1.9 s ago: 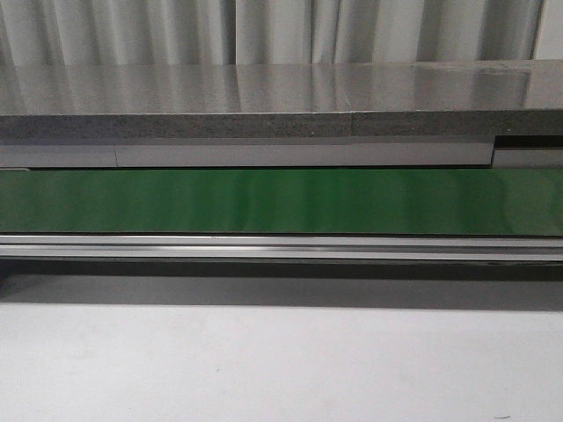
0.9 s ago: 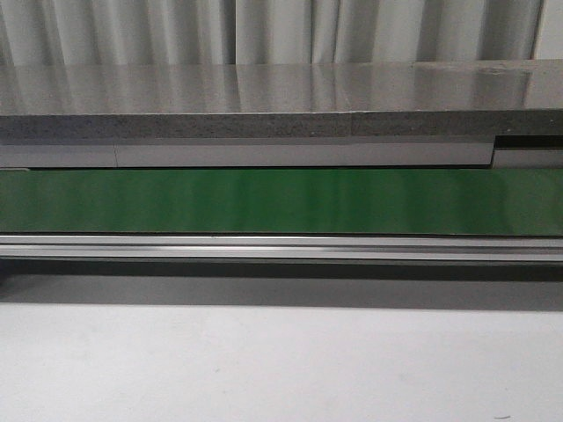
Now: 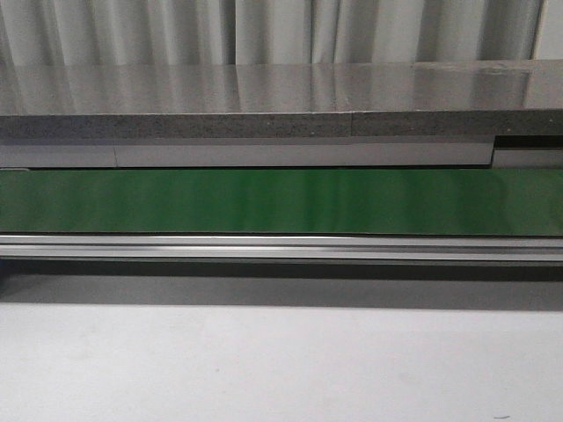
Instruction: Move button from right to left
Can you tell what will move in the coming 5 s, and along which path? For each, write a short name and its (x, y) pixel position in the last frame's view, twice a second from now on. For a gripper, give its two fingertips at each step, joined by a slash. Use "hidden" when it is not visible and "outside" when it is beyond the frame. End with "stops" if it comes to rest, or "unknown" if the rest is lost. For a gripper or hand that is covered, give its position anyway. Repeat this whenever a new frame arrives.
yellow-capped push button: hidden hidden hidden (511, 183) (468, 183) (428, 183) (388, 183) (350, 183) (312, 183) (276, 183) (238, 183)

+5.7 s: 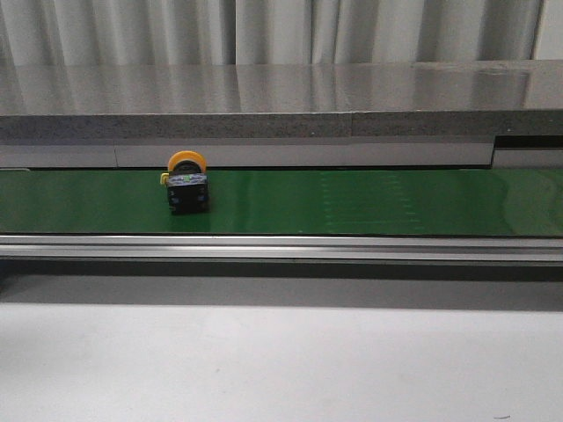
yellow-capped push button: (186, 183) (150, 182) (114, 182) (106, 180) (65, 105) hidden hidden hidden hidden hidden hidden
black gripper: outside outside (67, 200)/(158, 172) (83, 200)/(134, 186) (38, 126)/(88, 113) outside outside outside outside outside outside

